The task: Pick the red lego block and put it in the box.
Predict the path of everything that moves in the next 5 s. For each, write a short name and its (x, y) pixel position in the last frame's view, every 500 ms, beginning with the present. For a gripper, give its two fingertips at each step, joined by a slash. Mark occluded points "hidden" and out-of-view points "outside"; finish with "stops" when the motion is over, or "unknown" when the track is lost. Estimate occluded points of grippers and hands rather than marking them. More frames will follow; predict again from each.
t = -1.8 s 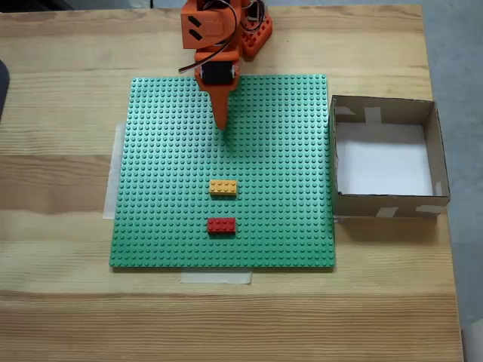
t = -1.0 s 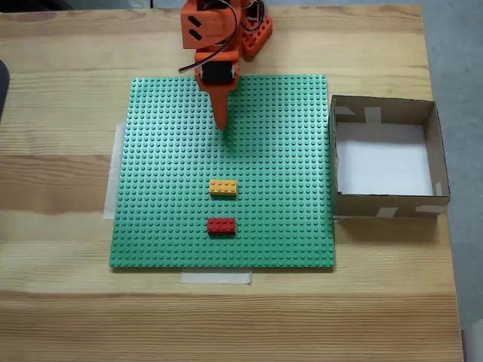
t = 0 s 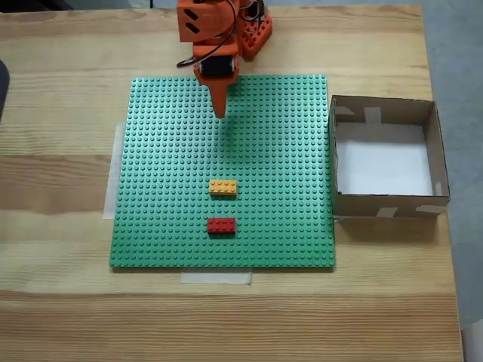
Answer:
gripper: (220, 121)/(220, 121) (222, 113)/(221, 117) (218, 111)/(218, 123) (211, 129)/(211, 145) (210, 152)/(209, 172) (209, 176)/(210, 198) (211, 192)/(214, 222) (220, 211)/(223, 240) (223, 219)/(224, 248) (225, 221)/(224, 250) (223, 216)/(221, 245)

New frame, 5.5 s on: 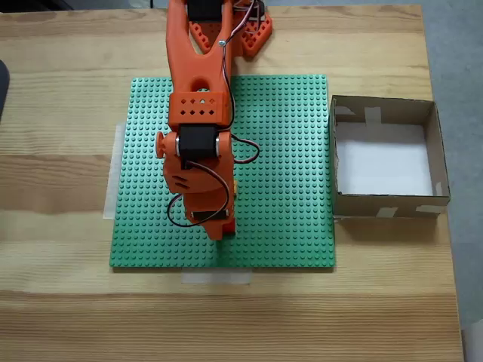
red lego block: (221, 225) (221, 228) (217, 224) (225, 207) (300, 150) (371, 101) (385, 114) (397, 147) (394, 162) stops
gripper: (218, 220)/(217, 241) (222, 227)/(222, 238) (223, 225)/(223, 234) (217, 212)/(216, 220) (300, 150)/(303, 154) (382, 96)/(389, 98) (382, 115)/(390, 119) (404, 153)/(412, 158) (394, 165)/(401, 170) (392, 170)/(400, 175) (392, 162)/(401, 168)

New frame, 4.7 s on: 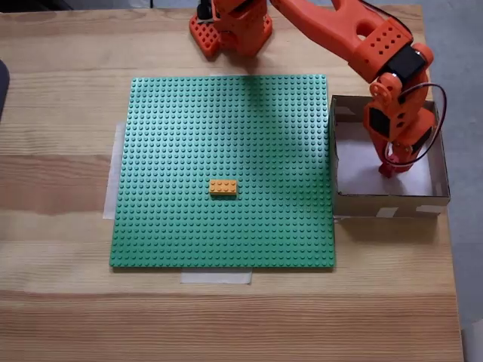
gripper: (393, 168)/(401, 173) (392, 161)/(409, 173) (402, 155)/(418, 164) (391, 116)/(404, 121) (319, 111)/(320, 111) (240, 111)/(240, 111) (226, 121)/(226, 121) (218, 137)/(218, 137) stops

